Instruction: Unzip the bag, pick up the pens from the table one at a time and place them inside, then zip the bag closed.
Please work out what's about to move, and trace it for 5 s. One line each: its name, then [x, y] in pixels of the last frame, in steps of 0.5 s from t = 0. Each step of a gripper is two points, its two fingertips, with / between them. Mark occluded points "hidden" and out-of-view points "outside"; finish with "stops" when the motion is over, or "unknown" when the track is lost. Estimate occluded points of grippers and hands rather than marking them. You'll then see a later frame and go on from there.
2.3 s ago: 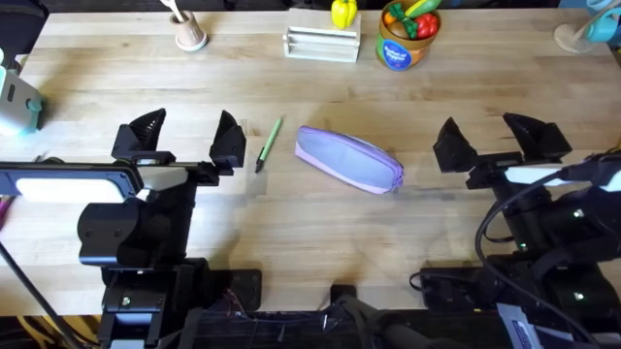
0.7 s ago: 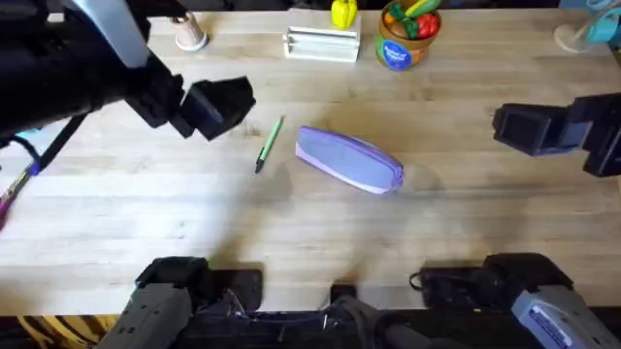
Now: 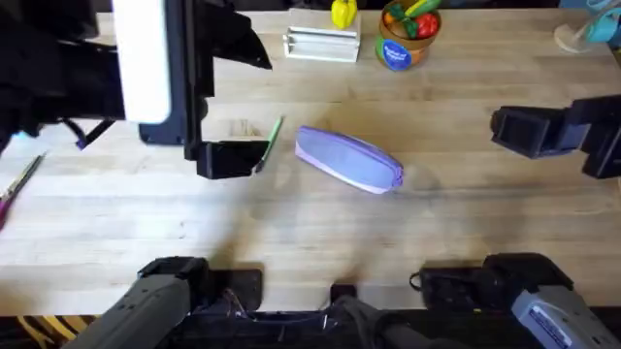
robot's left gripper: [272, 70]/[272, 141] [316, 117]/[308, 161] [318, 120]/[310, 162] [319, 123]/[311, 163] [317, 139]/[317, 140] stops
robot's right gripper: [500, 112]/[568, 107] [500, 112]/[568, 106] [500, 112]/[568, 106] [500, 112]/[568, 107] [499, 116]/[565, 115] [441, 162]/[485, 165] [416, 178]/[451, 180] [390, 195]/[424, 174] [387, 187]/[422, 168] [382, 190]/[416, 172] [382, 189]/[416, 172]

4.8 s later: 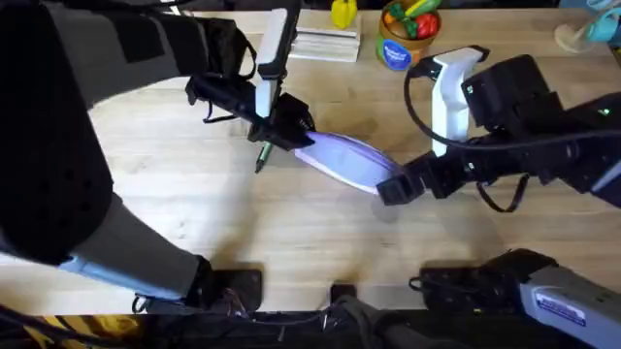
robot's left gripper: [318, 138]/[318, 138] [318, 138]/[318, 138] [318, 138]/[318, 138] [318, 138]/[318, 138] [318, 138]/[318, 138] [318, 138]/[318, 138] [318, 138]/[318, 138] [318, 138]/[318, 138] [318, 138]/[318, 138] [321, 124]/[316, 151] [317, 115]/[310, 157]
robot's right gripper: [382, 190]/[416, 172] [387, 187]/[412, 174] [392, 176]/[402, 170] [395, 178]/[398, 177] [402, 183]/[402, 183] [401, 157]/[401, 157] [352, 134]/[352, 134] [302, 123]/[302, 123] [312, 127]/[343, 112] [348, 107]/[384, 82] [352, 114]/[380, 97]

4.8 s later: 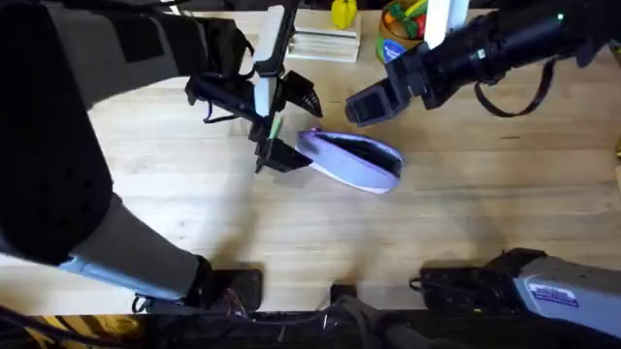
robot's left gripper: [323, 116]/[316, 158] [264, 49]/[268, 102] [242, 54]/[249, 108] [242, 54]/[249, 108] [241, 59]/[247, 112] [250, 71]/[270, 110] [260, 80]/[293, 104] [254, 108]/[289, 123] [250, 129]/[284, 144] [253, 129]/[287, 146] [258, 131]/[288, 145]
robot's right gripper: [349, 111]/[385, 88] [370, 125]/[370, 125] [352, 149]/[352, 149] [329, 179]/[348, 149] [340, 160]/[362, 123] [395, 62]/[449, 24] [433, 33]/[497, 8] [433, 33]/[497, 8] [432, 33]/[497, 9] [428, 36]/[491, 12] [428, 36]/[491, 12]

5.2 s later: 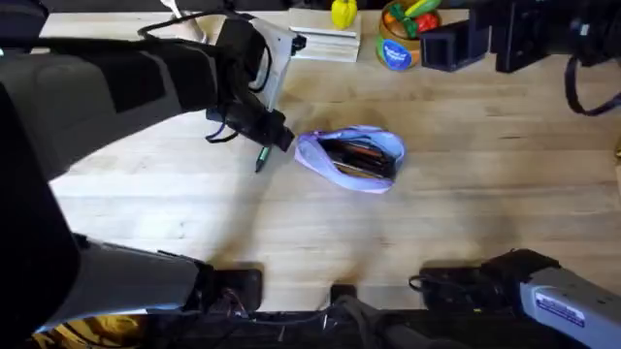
light green pen: [269, 144] [279, 109] [293, 88] [323, 121] [353, 154] stops
robot's left gripper: [270, 136]/[282, 142] [277, 139]/[277, 139] [310, 73]/[310, 73] [391, 133]/[391, 133] [357, 154]/[357, 154] [352, 131]/[357, 173] [303, 86]/[320, 132] [275, 101]/[284, 147] [283, 125]/[288, 161] stops
robot's right gripper: [428, 36]/[491, 12] [429, 33]/[493, 9] [469, 37]/[546, 8] [497, 65]/[581, 33] [503, 64]/[589, 32] [504, 62]/[590, 30] [486, 72]/[560, 41] [403, 61]/[450, 59] [321, 94]/[356, 100] [295, 127]/[328, 131] [292, 133]/[317, 135]

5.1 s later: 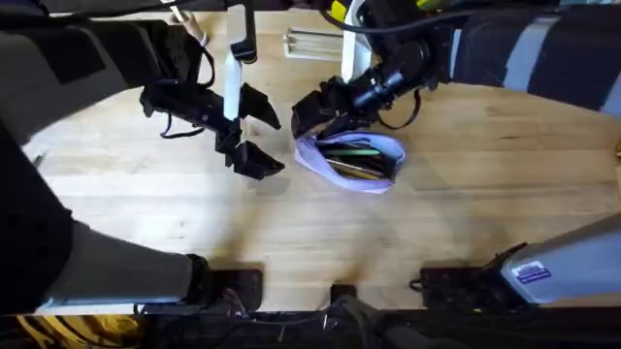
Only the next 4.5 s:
robot's left gripper: [282, 126]/[287, 162] [282, 127]/[287, 163] [282, 126]/[287, 162] [289, 115]/[294, 152] [318, 116]/[318, 157] [320, 133]/[320, 133] [322, 134]/[322, 135] [322, 136]/[322, 136] [319, 138]/[319, 138] [318, 133]/[318, 142]
robot's right gripper: [295, 133]/[317, 135] [309, 132]/[311, 132] [309, 127]/[309, 127] [315, 115]/[315, 114] [315, 114]/[315, 114] [327, 120]/[328, 120] [400, 124]/[400, 124] [423, 150]/[423, 150] [423, 143]/[443, 156] [437, 97]/[478, 111]

